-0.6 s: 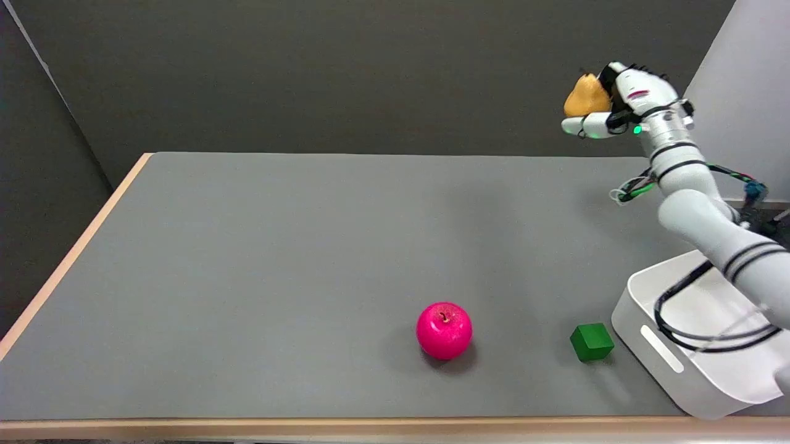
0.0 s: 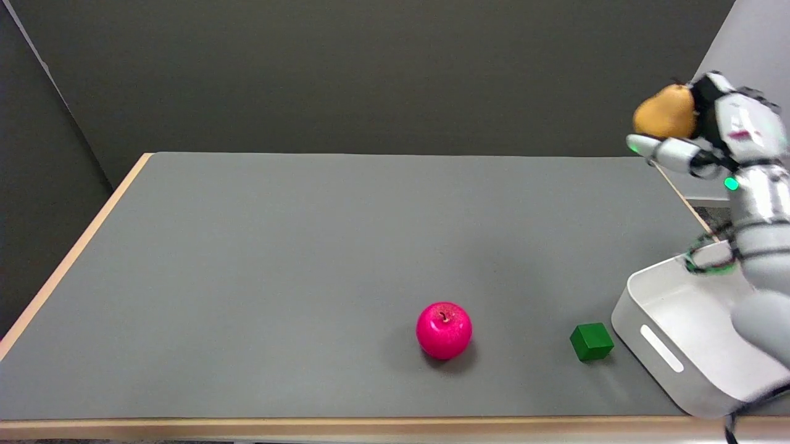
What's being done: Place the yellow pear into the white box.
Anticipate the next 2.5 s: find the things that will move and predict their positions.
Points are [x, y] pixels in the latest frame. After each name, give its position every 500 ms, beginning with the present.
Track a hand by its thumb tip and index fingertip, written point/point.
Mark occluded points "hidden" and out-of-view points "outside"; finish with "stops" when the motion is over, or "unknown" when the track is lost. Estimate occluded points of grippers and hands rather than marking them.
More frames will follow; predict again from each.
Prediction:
yellow pear: [668, 115] [749, 155] [780, 206] [786, 243] [783, 293] [774, 350]
white robot hand: [631, 143]/[686, 91] [700, 181]/[778, 131] [733, 223]/[789, 184] [753, 257]/[789, 225] [762, 268]/[789, 241] [748, 268]/[789, 247]

